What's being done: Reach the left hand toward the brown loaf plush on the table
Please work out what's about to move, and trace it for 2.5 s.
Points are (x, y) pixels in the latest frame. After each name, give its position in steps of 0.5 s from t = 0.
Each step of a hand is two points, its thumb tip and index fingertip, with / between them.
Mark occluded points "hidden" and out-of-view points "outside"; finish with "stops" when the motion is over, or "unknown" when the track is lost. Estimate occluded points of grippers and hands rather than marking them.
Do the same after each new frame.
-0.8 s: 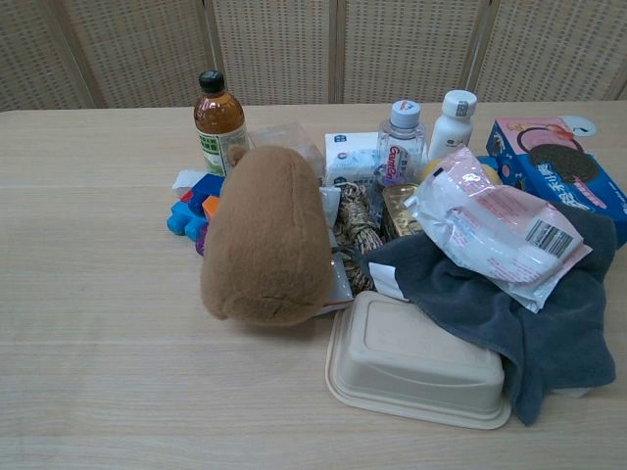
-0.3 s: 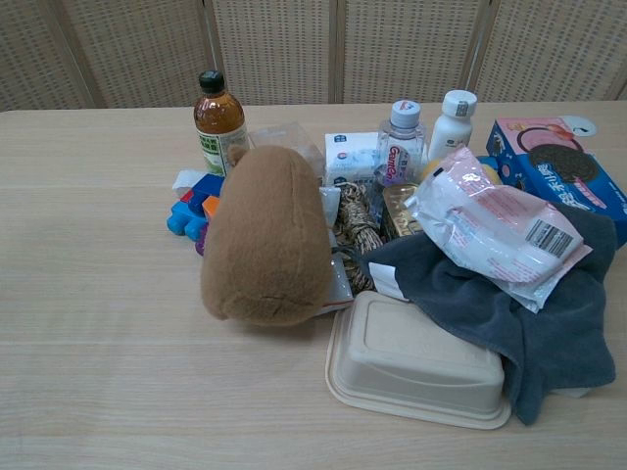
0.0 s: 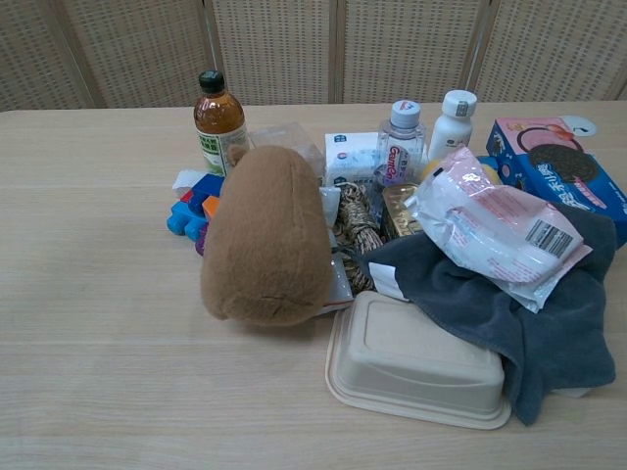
brown capybara plush: (266, 238) (266, 238) (272, 243) (274, 249) (263, 184) (245, 0)
five-fingered robot hand: outside (122, 208)/(212, 106) (174, 220)/(253, 136) (221, 230)/(285, 170) (201, 174)/(255, 100) outside

